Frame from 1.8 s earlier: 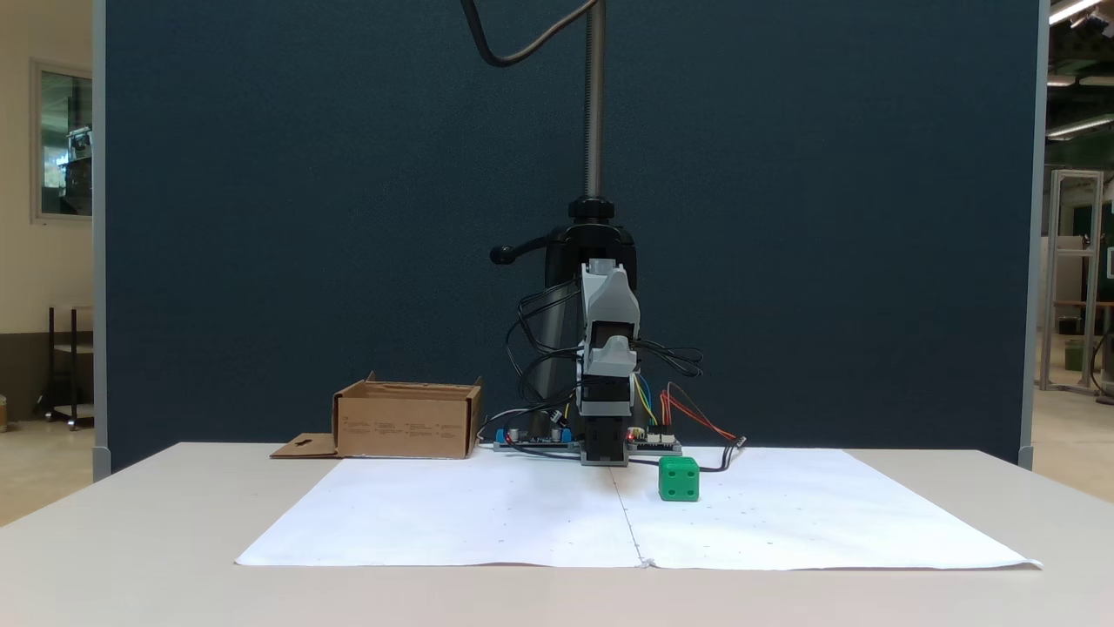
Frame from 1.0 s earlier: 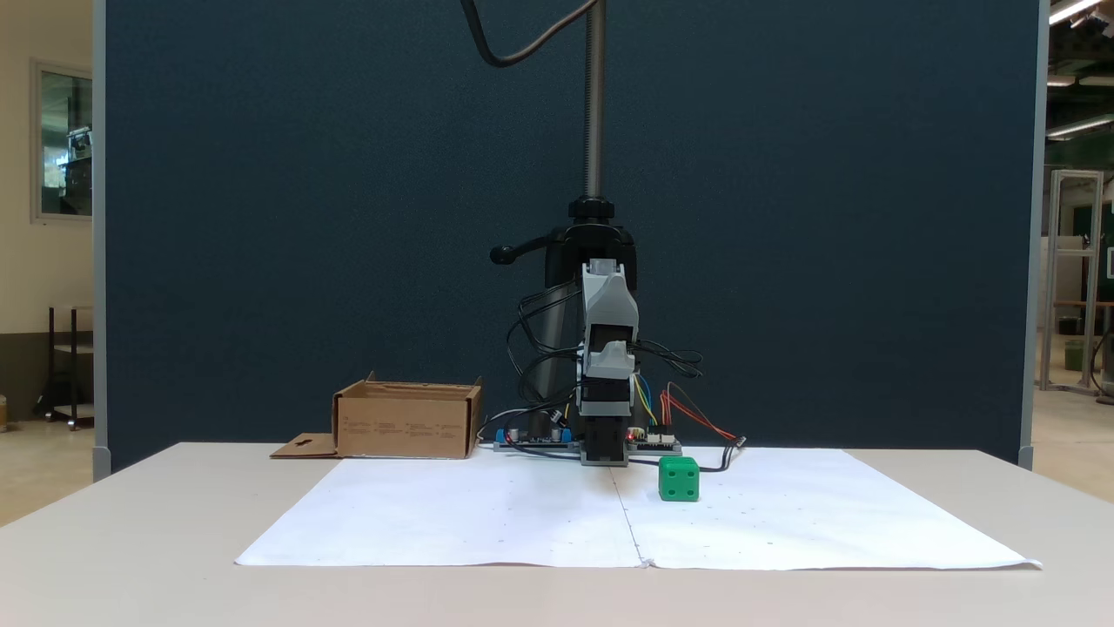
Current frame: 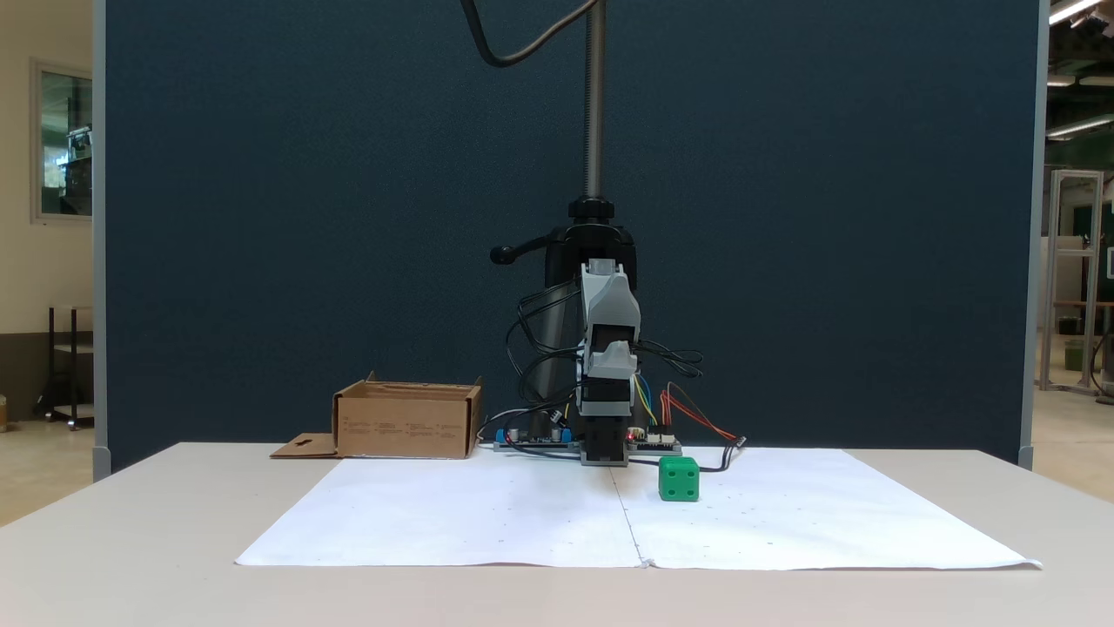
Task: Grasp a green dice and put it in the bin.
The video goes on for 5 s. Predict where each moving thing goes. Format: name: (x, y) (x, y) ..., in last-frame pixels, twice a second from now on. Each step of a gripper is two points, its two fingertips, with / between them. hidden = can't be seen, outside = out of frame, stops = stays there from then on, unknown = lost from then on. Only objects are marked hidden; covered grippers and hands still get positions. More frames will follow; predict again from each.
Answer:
grey robot gripper: (620, 270)/(620, 345) (617, 322)/(616, 356) (613, 370)/(612, 371) (612, 392)/(612, 389) (630, 387)/(629, 385) (655, 393)/(653, 389) (660, 398)/(658, 395) (672, 411)/(667, 408) (673, 431)/(666, 425) (673, 451)/(665, 442) (673, 472)/(665, 461)

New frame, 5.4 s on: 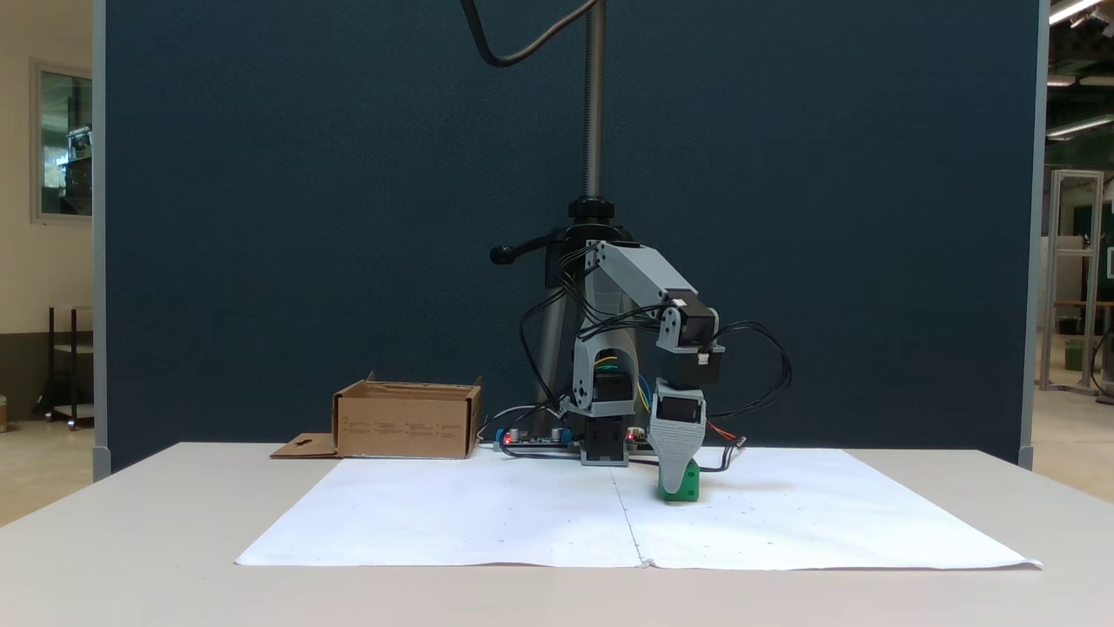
green dice: (679, 479) (679, 479) (679, 479) (671, 430) (636, 381) (476, 345) (423, 345) (412, 352) (414, 355) hidden hidden
grey robot gripper: (672, 491)/(663, 479) (674, 503)/(668, 488) (679, 502)/(672, 489) (669, 449)/(664, 442) (628, 398)/(630, 394) (450, 355)/(487, 361) (398, 353)/(441, 360) (391, 360)/(433, 367) (384, 365)/(432, 373) (354, 327)/(412, 354) (502, 259)/(529, 324)

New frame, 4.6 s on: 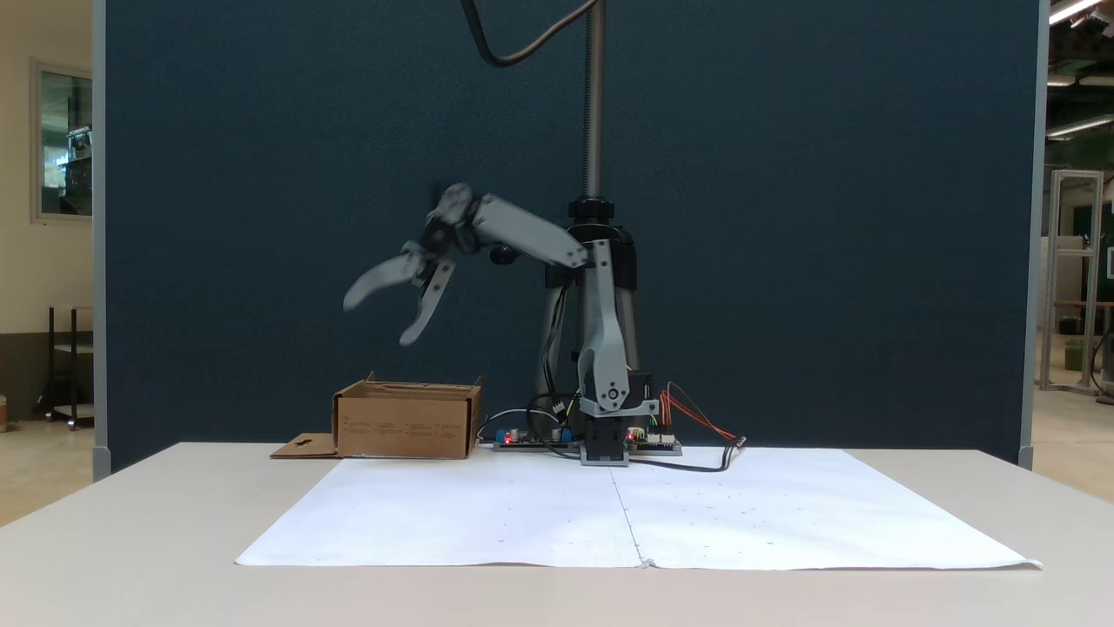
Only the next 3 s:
grey robot gripper: (346, 308)/(404, 343) (541, 247)/(560, 319) (579, 227)/(587, 304) (610, 253)/(608, 319) (612, 429)/(610, 431) (612, 381)/(611, 422) (615, 295)/(617, 365)

